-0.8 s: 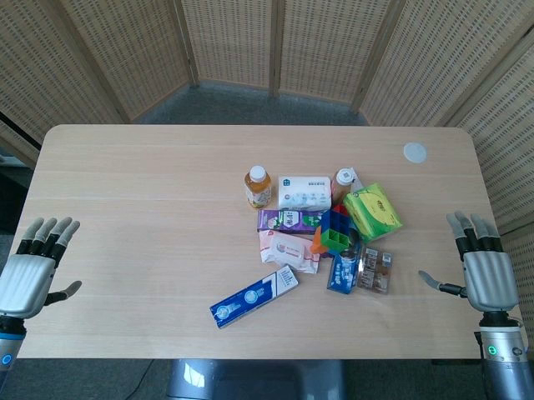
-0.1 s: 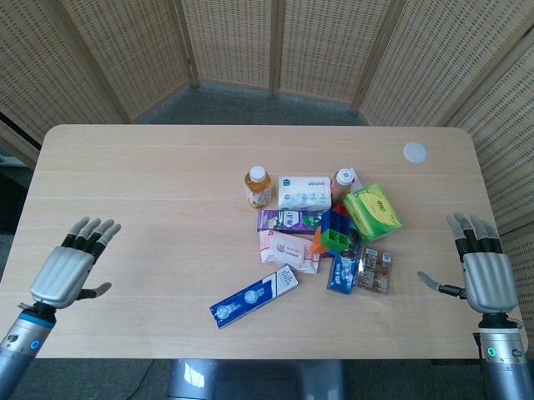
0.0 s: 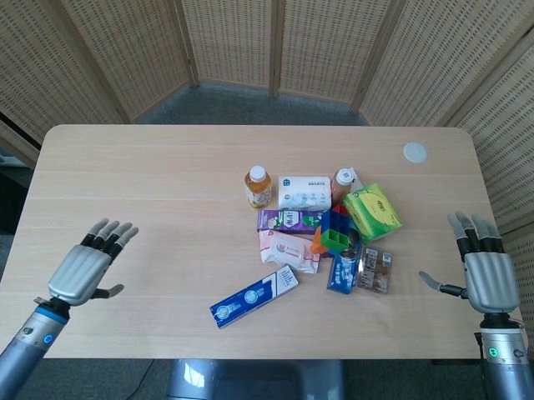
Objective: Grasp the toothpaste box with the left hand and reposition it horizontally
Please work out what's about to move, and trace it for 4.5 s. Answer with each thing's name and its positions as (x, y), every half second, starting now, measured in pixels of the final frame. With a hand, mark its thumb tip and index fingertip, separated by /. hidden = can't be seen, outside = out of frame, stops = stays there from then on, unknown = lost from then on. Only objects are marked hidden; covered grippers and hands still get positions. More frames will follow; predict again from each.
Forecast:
blue and white toothpaste box: (254, 297) (254, 297) (254, 297) (254, 297) (247, 289) (244, 287) (243, 288) (240, 290) (230, 269) (208, 235)
left robot hand: (123, 286)/(138, 228) (189, 298)/(223, 252) (226, 315)/(270, 275) (236, 318)/(278, 289) (218, 305)/(255, 268) (211, 305)/(244, 266) (209, 307)/(237, 273) (207, 304)/(229, 276) (199, 282)/(216, 253) (180, 253)/(190, 220)
right robot hand: (420, 273)/(451, 216) (431, 274)/(465, 218) (436, 276)/(471, 219) (441, 277)/(480, 221) (440, 279)/(479, 224) (440, 281)/(479, 225) (441, 282)/(482, 226) (442, 282)/(483, 225) (435, 280)/(475, 224) (428, 280)/(464, 224)

